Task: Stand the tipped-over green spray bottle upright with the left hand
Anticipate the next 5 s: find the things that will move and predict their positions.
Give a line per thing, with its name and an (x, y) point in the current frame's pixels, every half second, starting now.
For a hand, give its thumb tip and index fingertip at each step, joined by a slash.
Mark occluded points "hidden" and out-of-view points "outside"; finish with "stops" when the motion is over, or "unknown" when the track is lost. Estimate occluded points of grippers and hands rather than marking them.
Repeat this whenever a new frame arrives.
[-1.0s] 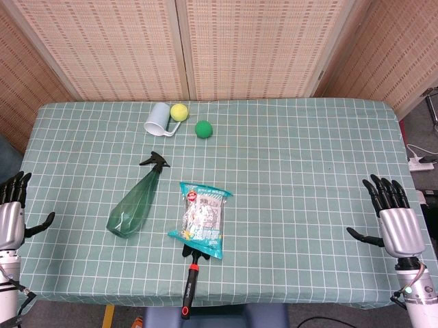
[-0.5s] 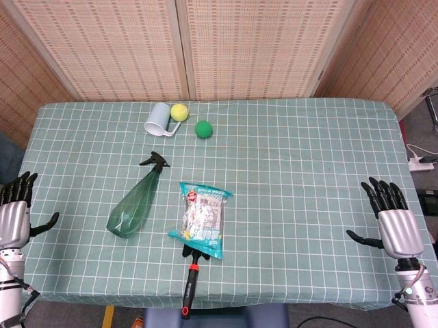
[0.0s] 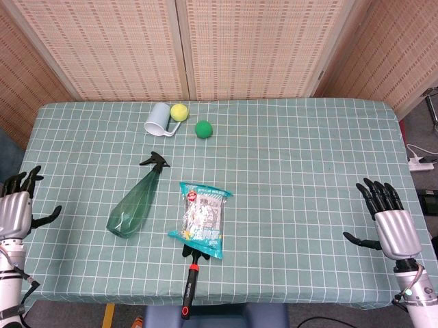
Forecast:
left robot hand: (60, 206)/(40, 166) (96, 183)/(81, 147) (122, 172)/(109, 143) (136, 171)/(122, 150) (148, 174)/(134, 157) (153, 178)/(138, 164) (153, 182)/(138, 169) (154, 183)/(141, 171) (153, 183)/(142, 172) (151, 184)/(140, 173) (148, 182)/(137, 171)

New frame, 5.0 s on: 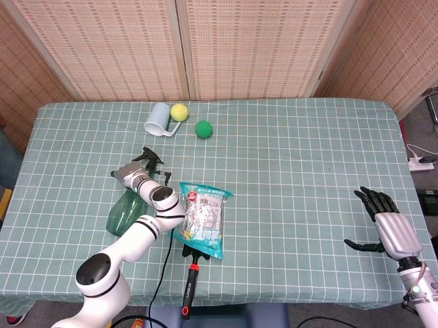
green spray bottle: (133, 200) (131, 189) (134, 161) (116, 128) (99, 131) (102, 136) (116, 144) (128, 154) (132, 159) (137, 159) (137, 159)
left robot hand: (148, 182)/(137, 171) (146, 169)/(133, 157) (152, 141)/(138, 128) (125, 113)/(107, 98) (106, 122)/(85, 107) (107, 132)/(85, 117) (119, 143)/(100, 127) (129, 153)/(111, 136) (134, 157)/(116, 139) (136, 159)/(116, 139) (137, 161)/(115, 138)
right robot hand: (344, 241)/(355, 191) (345, 240)/(355, 191) (345, 242)/(354, 192) (342, 241)/(350, 192) (343, 238)/(353, 190) (347, 236)/(359, 190) (352, 236)/(367, 190) (355, 236)/(370, 190) stops

